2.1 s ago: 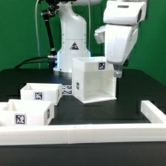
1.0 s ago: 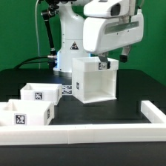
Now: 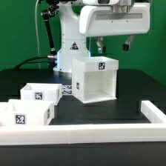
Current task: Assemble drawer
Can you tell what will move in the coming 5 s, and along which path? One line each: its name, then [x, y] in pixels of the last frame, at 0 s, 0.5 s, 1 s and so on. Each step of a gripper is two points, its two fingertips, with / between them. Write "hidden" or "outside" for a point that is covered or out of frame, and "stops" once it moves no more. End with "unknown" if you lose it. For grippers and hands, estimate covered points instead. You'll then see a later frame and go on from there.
white drawer housing: [95, 79] [95, 79] [95, 79] [95, 79] [95, 79] [95, 79] [96, 82] [101, 88] [103, 89] [104, 93] [106, 97]
gripper: [105, 53]/[125, 51] [104, 52]/[124, 50] [104, 56]/[123, 54] [104, 64]/[122, 62] [110, 64]/[116, 63] [112, 64]/[113, 63] [114, 65]/[115, 65] [122, 70]/[124, 70] [123, 71]/[124, 71] [127, 73]/[129, 73] [128, 76]/[130, 76]

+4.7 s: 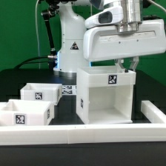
white drawer housing: [105, 95] [107, 97] [108, 100] [111, 100] [116, 99] [117, 98] [119, 96] [123, 96] [128, 97] [132, 99] [132, 100]
gripper: [128, 76]/[129, 76] [128, 76]/[130, 76] [131, 80]/[133, 79] [133, 80]/[135, 80] [141, 81]/[143, 81] [141, 79]/[143, 78] [138, 78]/[140, 78] [135, 78]/[137, 77] [133, 79]/[135, 79] [134, 82]/[136, 81] [136, 84]/[138, 83]

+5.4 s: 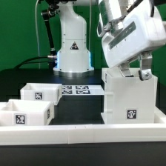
gripper: [132, 84]/[144, 80] [134, 64]/[154, 56] [128, 61]/[153, 53] [121, 63]/[153, 56] [86, 66]/[117, 60] [49, 75]/[80, 71] [47, 86]/[77, 81] [44, 91]/[73, 88] [35, 102]/[64, 99] [33, 107]/[62, 105] [35, 114]/[63, 113]

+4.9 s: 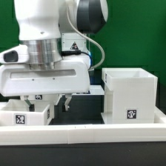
white drawer with knob: [26, 115] [26, 115] [26, 115] [26, 115] [28, 112] [33, 111] [42, 111] [53, 111] [63, 112] [66, 113] [73, 114]
gripper: [33, 112]/[61, 111] [35, 118]/[62, 117] [43, 118]/[55, 117] [48, 117]/[50, 117] [50, 113]/[52, 113] [50, 112]/[51, 111] [52, 109]/[53, 108] [53, 108]/[53, 107] [53, 108]/[53, 107] [56, 110]/[56, 109] [66, 110]/[66, 110]

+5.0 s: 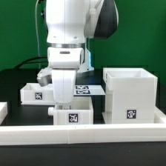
white drawer housing: [130, 99] [130, 99] [130, 99] [131, 99] [132, 99] [133, 99] [134, 100] stops
white drawer with knob: [73, 114] [78, 115] [84, 115] [87, 115] [89, 115] [92, 115] [93, 115] [95, 114] [99, 114] [101, 114] [101, 114]
gripper: [66, 110]/[66, 110] [68, 111]/[68, 111] [71, 111]/[71, 110] [77, 110]/[77, 109] [77, 110]/[77, 110] [82, 111]/[82, 110] [82, 111]/[82, 110] [84, 110]/[83, 109] [87, 110]/[87, 109] [89, 111]/[89, 110] [90, 111]/[89, 110]

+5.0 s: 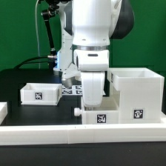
white drawer with knob: [101, 114] [105, 115] [106, 115] [106, 115] [106, 115] [106, 115] [107, 115] [110, 115] [114, 115] [124, 114] [125, 115]
gripper: [90, 111]/[89, 110] [93, 110]/[93, 110] [94, 112]/[93, 109] [96, 106]/[93, 96] [84, 105]/[82, 95] [78, 111]/[75, 100] [82, 117]/[78, 105] [86, 117]/[83, 105] [92, 118]/[88, 106] [103, 118]/[98, 106] [103, 119]/[99, 106]

